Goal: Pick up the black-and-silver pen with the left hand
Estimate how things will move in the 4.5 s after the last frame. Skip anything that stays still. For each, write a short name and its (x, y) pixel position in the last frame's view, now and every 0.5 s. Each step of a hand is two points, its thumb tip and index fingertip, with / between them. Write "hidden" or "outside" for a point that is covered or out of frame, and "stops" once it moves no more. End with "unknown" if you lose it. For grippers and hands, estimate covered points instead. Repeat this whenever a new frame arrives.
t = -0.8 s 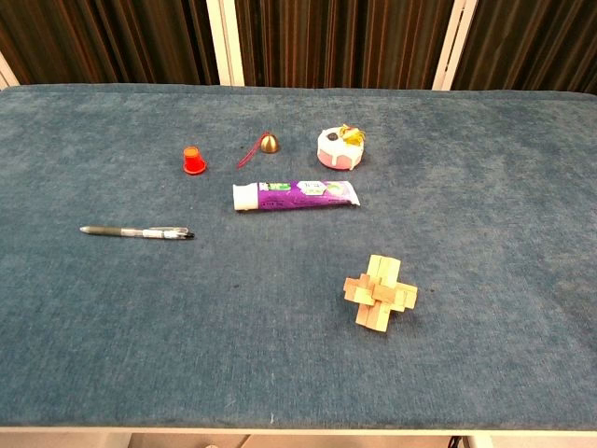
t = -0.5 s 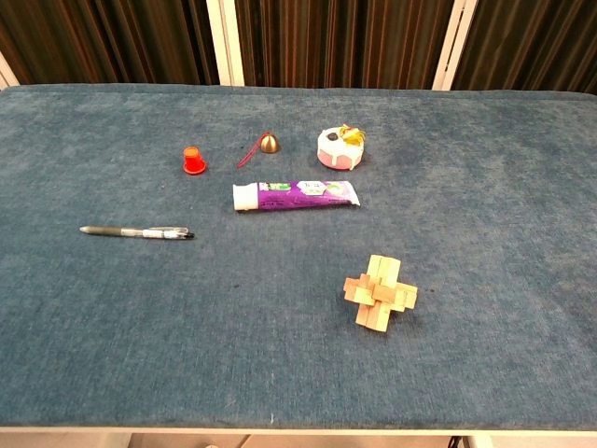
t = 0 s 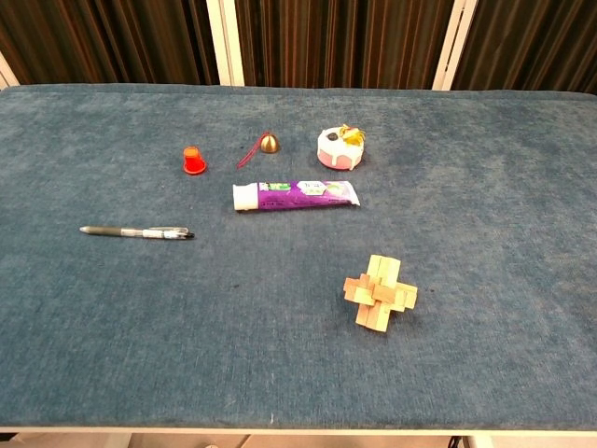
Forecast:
black-and-silver pen: (137, 232) (137, 232) (137, 232) (137, 232) (137, 232) (137, 233) (136, 233) (129, 223) (87, 152) (25, 1)
left robot hand: outside (46, 255)/(85, 156) (133, 256)/(167, 199) (142, 247)/(164, 210) (148, 244)/(162, 222) (153, 245)/(161, 229) (157, 241)/(162, 230) (153, 233)/(159, 222) (117, 166)/(125, 155) (62, 16)/(71, 2)

